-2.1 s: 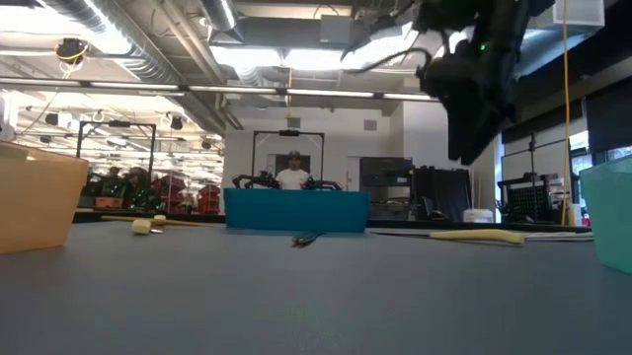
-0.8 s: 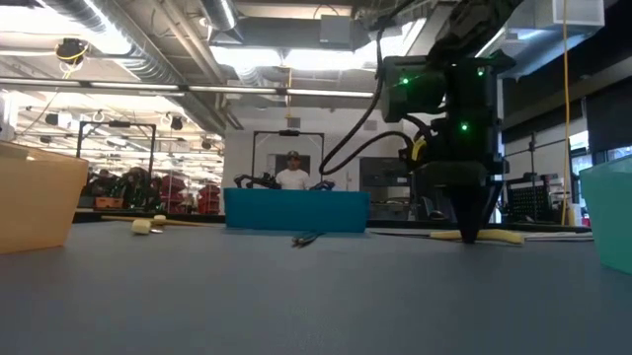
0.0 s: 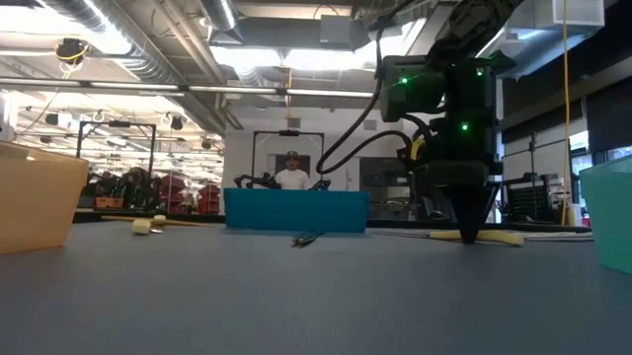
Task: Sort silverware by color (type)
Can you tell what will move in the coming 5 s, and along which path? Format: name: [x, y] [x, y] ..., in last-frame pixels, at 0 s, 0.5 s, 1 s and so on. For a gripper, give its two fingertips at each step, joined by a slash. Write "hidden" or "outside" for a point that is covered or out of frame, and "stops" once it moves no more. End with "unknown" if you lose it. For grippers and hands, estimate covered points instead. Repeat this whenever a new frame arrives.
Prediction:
yellow-handled knife: [454, 237] [451, 237] [445, 218] [439, 153] [476, 79] hidden hidden hidden hidden hidden hidden
robot's right gripper: [468, 244]/[473, 239] [468, 243]/[469, 241] [465, 225]/[467, 224] [463, 155]/[464, 158] [542, 62]/[535, 71] outside outside outside outside outside outside

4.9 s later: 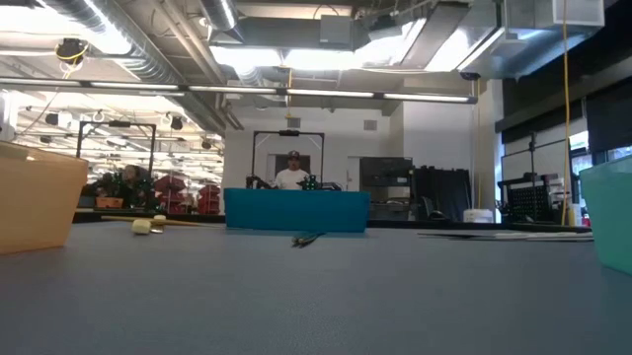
robot's left gripper: outside outside outside [264, 2]/outside [231, 78]/[232, 69] [184, 113]/[184, 109] [141, 169]/[139, 170] [135, 182]/[133, 182] [140, 187]/[141, 187] [136, 205]/[138, 207] [131, 220]/[131, 221]

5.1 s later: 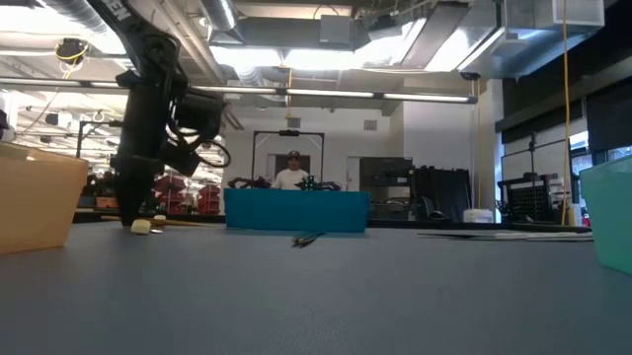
wooden-handled knife: [158, 221] [158, 221] [158, 221] [158, 221] [158, 221] [154, 219] [166, 207] [185, 187] [238, 155] [277, 136] [286, 137]
robot's left gripper: [127, 224]/[128, 226] [125, 227]/[126, 229] [125, 227]/[125, 229] [124, 228]/[125, 229] [122, 228]/[121, 228] [111, 225]/[111, 225] [126, 211]/[125, 211] [154, 194]/[154, 194] [211, 163]/[211, 162] [240, 156]/[240, 156] [260, 151]/[261, 151]

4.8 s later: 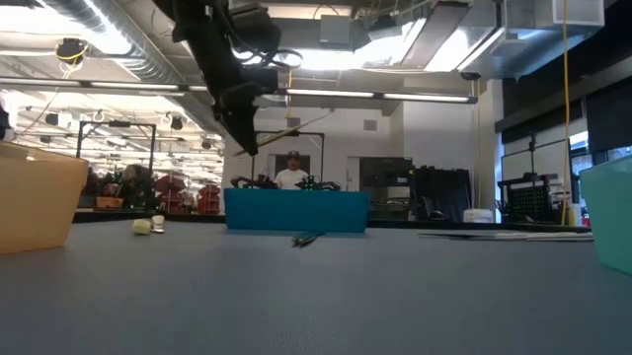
wooden-handled knife: [282, 134] [292, 141] [290, 176] [289, 183] hidden hidden hidden hidden hidden hidden hidden
robot's left gripper: [254, 153]/[255, 153] [265, 162]/[265, 162] [258, 198]/[259, 198] [258, 199]/[259, 199] [258, 199]/[259, 199] [257, 198]/[259, 199] [261, 195]/[265, 197] [262, 195]/[265, 197] [265, 191]/[269, 193] [301, 153]/[305, 153] [321, 99]/[324, 96]

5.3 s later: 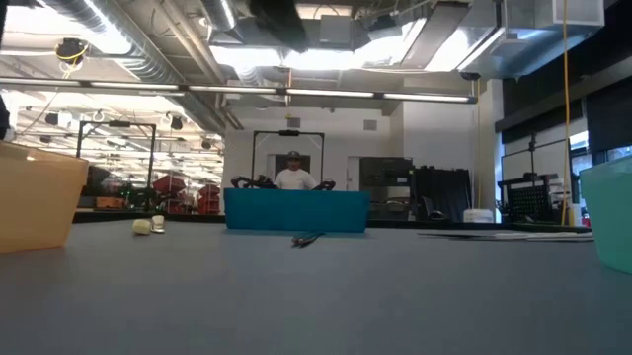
robot's left gripper: [305, 52]/[306, 46] outside [204, 50]/[203, 39] [212, 72]/[211, 62] stops
robot's right gripper: outside outside/[497, 23] [531, 111]/[517, 112] [525, 141]/[511, 140] [523, 178]/[511, 177] [524, 196]/[516, 196] [545, 218]/[533, 221] [550, 226]/[537, 227] [550, 226]/[537, 227] [545, 227]/[534, 227] [554, 240]/[542, 238]

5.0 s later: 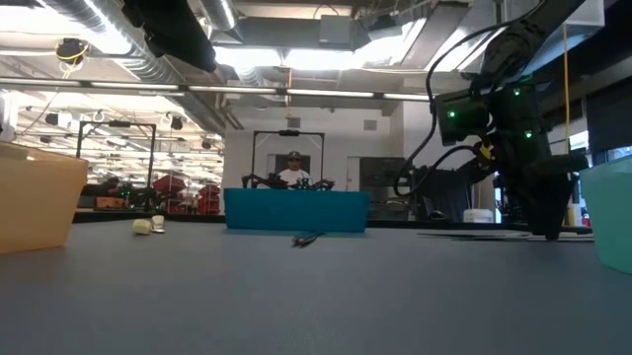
grey-handled knife: [528, 237] [528, 237] [528, 237] [529, 237] [526, 237] [513, 236] [513, 236] [482, 215] [430, 164] [401, 100] [405, 62]
robot's left gripper: [215, 69]/[214, 58] [215, 69]/[214, 58] [215, 69]/[214, 58] [215, 69]/[214, 58] [215, 69]/[214, 58] [215, 69]/[214, 58] [215, 69]/[214, 58] [215, 69]/[215, 59] [223, 75]/[227, 64] [262, 55]/[271, 34] [312, 95]/[325, 73]
robot's right gripper: [554, 240]/[542, 238] [555, 240]/[542, 238] [562, 249]/[550, 245] [559, 249]/[555, 247] [557, 248]/[557, 248] [523, 237]/[523, 237] [524, 238]/[524, 238] [498, 226]/[498, 226] [428, 167]/[428, 167] [404, 128]/[404, 128] [397, 94]/[397, 94]

